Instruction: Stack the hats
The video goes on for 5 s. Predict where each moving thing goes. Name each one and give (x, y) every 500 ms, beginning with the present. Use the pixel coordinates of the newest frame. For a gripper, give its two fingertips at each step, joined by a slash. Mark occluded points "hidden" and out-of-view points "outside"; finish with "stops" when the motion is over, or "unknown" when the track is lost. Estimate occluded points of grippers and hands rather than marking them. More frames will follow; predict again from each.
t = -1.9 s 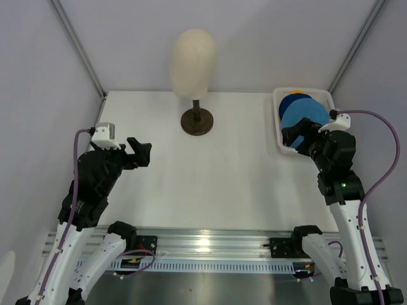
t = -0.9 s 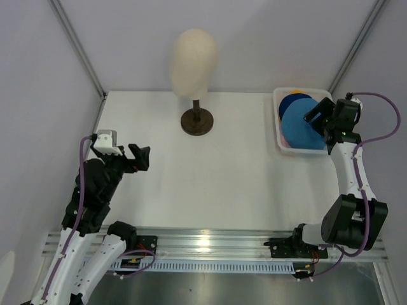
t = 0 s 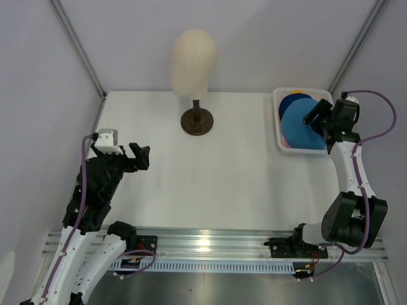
mannequin head on stand: (195, 79) (195, 79) (195, 79) (195, 79) (196, 86) (198, 95) (201, 105) (211, 137) (213, 146) stops
robot's left gripper: (124, 146)/(148, 146) (147, 134)/(167, 129) (165, 125)/(173, 111) (179, 119)/(183, 103) (185, 104)/(189, 89) (191, 109)/(197, 96) (195, 133)/(204, 121) (198, 157)/(209, 146) (189, 165)/(203, 154) (154, 159)/(165, 145) (151, 163)/(163, 150)
robot's right gripper: (306, 117)/(318, 126) (280, 97)/(299, 104) (238, 102)/(252, 111) (215, 96)/(224, 107) (201, 93)/(210, 103) (197, 95)/(206, 105) (196, 116)/(206, 125) (196, 138)/(209, 146) (211, 148)/(226, 155) (258, 114)/(275, 123) (303, 123)/(323, 135)

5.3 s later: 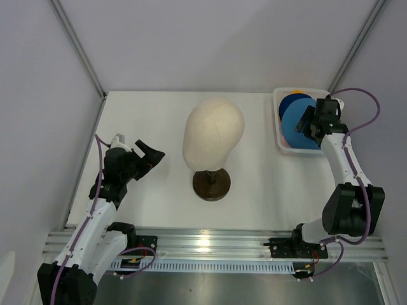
light blue bucket hat: (308, 124) (308, 124) (299, 95) (272, 69) (245, 89) (235, 104) (221, 119) (214, 126) (216, 128) stops
robot's left gripper: (149, 165)/(163, 154) (148, 167)/(162, 156) (145, 156)/(160, 147) (134, 152)/(152, 146) (133, 145)/(151, 140) (131, 137)/(148, 134) (134, 131)/(148, 133) (153, 115)/(161, 114) (172, 113)/(178, 109) (175, 114)/(178, 108) (178, 120)/(181, 114)
robot's right gripper: (302, 130)/(318, 138) (311, 135)/(311, 135) (317, 95)/(317, 95) (284, 54)/(284, 54) (254, 94)/(254, 94) (254, 83)/(254, 83) (211, 106)/(211, 106) (202, 101)/(202, 101) (202, 100)/(202, 99) (204, 100)/(204, 100) (209, 101)/(209, 101)

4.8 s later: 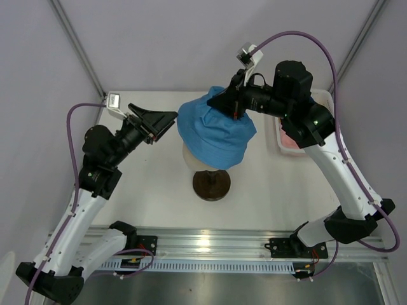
light blue bucket hat: (216, 129) (219, 128) (214, 128) (208, 129) (208, 130) (207, 129) (206, 129) (206, 129) (206, 129) (207, 128) (209, 125)
robot's left gripper: (173, 120)/(176, 112) (187, 117)/(187, 117) (178, 124)/(178, 124) (177, 137)/(177, 137) (177, 138)/(177, 138) (176, 140)/(176, 140) (178, 139)/(178, 139) (172, 140)/(172, 140) (169, 139)/(170, 137) (140, 116)/(148, 107) (173, 132)/(178, 123)
robot's right gripper: (208, 101)/(209, 100) (208, 103)/(214, 97) (262, 103)/(280, 100) (253, 128)/(261, 139) (244, 124)/(247, 133) (241, 124)/(242, 132) (237, 128)/(237, 128) (236, 132)/(236, 132) (238, 135)/(238, 135) (232, 119)/(232, 119) (229, 115)/(229, 115)

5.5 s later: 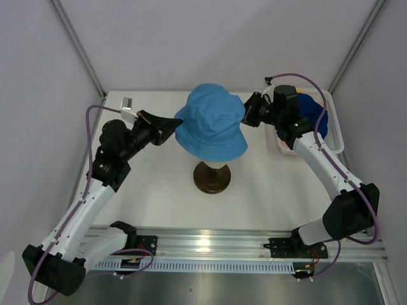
dark blue bucket hat: (303, 119) (303, 119) (303, 119) (303, 119) (303, 119) (303, 119) (303, 119) (303, 118) (304, 117) (311, 85) (261, 46)
robot's left gripper: (181, 121)/(181, 120) (177, 127)/(177, 127) (185, 127)/(185, 127) (183, 129)/(184, 127) (146, 135)/(156, 124) (137, 142)/(151, 133) (141, 149)/(154, 139) (141, 147)/(155, 138) (141, 147)/(154, 138) (140, 150)/(154, 142) (141, 151)/(153, 144)
robot's right gripper: (229, 115)/(229, 115) (231, 117)/(231, 117) (235, 117)/(235, 117) (262, 108)/(272, 115) (313, 109)/(326, 121) (315, 122)/(326, 133) (315, 119)/(324, 129) (313, 114)/(320, 121) (316, 111)/(316, 111) (329, 61)/(329, 61) (283, 20)/(283, 20)

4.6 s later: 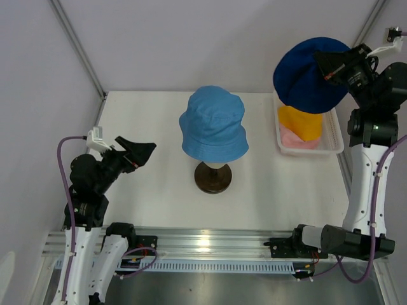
dark blue bucket hat: (312, 75) (250, 52) (220, 95) (215, 111) (213, 116) (212, 116) (206, 114) (208, 116) (210, 118) (212, 119) (214, 118)
robot's left gripper: (141, 150)/(154, 143) (141, 151)/(153, 144) (138, 147)/(150, 141) (148, 126)/(157, 124) (174, 127)/(181, 123) (180, 114)/(182, 112) (172, 119)/(172, 119) (180, 125)/(180, 125) (183, 127)/(183, 127) (186, 125)/(186, 125) (187, 126)/(187, 126)
robot's right gripper: (317, 52)/(317, 52) (278, 17)/(278, 17) (231, 56)/(231, 56) (229, 70)/(229, 70) (230, 84)/(230, 84) (232, 83)/(232, 83) (267, 98)/(275, 104) (251, 110)/(256, 118) (243, 120)/(248, 127) (243, 124)/(244, 131) (247, 121)/(247, 126)

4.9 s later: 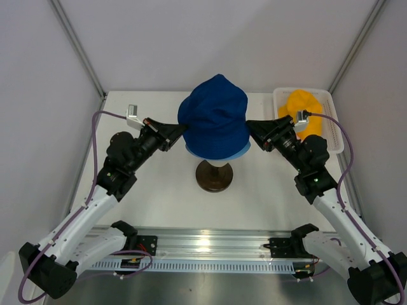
mannequin head on stand: (216, 137) (216, 137) (214, 140) (216, 140) (215, 143) (208, 139) (208, 138) (208, 139) (208, 140) (207, 142) (206, 143)
light blue bucket hat: (217, 123) (216, 123) (214, 126) (216, 127) (215, 130) (208, 127) (208, 126) (208, 126) (207, 128) (206, 130) (204, 131)
dark blue bucket hat: (214, 118) (213, 119) (213, 117) (215, 121) (212, 124) (209, 120) (209, 120) (207, 120) (206, 123) (205, 125) (202, 126)
robot's left gripper: (187, 126)/(187, 126) (184, 127)/(184, 127) (178, 126)/(178, 126) (180, 130)/(180, 130) (178, 129)/(178, 129) (181, 111)/(181, 111) (183, 108)/(183, 108) (183, 108)/(183, 108) (181, 110)/(181, 110) (179, 111)/(179, 111) (177, 112)/(177, 112)
robot's right gripper: (247, 121)/(247, 127) (248, 123)/(248, 123) (254, 117)/(254, 117) (256, 127)/(256, 127) (250, 135)/(250, 136) (263, 114)/(268, 123) (250, 111)/(253, 118) (242, 117)/(242, 117) (238, 127)/(238, 127) (239, 131)/(239, 131) (234, 132)/(234, 132)

